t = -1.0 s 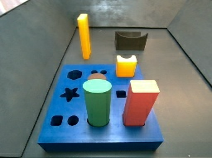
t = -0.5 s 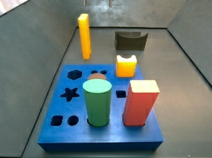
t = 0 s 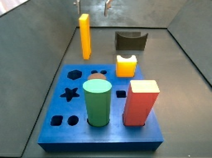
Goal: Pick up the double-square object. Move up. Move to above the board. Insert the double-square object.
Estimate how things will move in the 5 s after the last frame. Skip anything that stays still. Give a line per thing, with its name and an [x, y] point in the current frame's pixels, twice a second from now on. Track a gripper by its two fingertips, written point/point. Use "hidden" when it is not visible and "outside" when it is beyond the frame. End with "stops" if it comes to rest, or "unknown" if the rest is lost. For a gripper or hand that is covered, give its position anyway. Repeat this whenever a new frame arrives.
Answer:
orange double-square peg: [85, 36] [85, 36] [85, 36] [84, 36] [81, 36] [81, 31] [81, 25] [77, 20] [67, 8] [57, 0] [82, 0]
gripper: [105, 16]/[82, 15] [99, 23]/[76, 22] [96, 32]/[73, 30] [94, 31]/[71, 30] [88, 31]/[77, 30] [89, 30]/[78, 30] [89, 21]/[78, 21] [84, 12]/[72, 11] outside outside outside

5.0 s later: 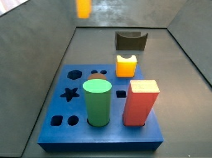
orange double-square peg: [82, 0] [97, 0] [103, 0] [110, 0] [116, 3] [126, 14] [130, 36] [132, 64] [131, 67] [133, 69] [131, 75]
gripper: outside outside outside outside outside outside [131, 26]/[127, 18] [133, 61]/[131, 49] [133, 64]/[131, 53] [135, 65]/[132, 53] [131, 74]/[128, 63]

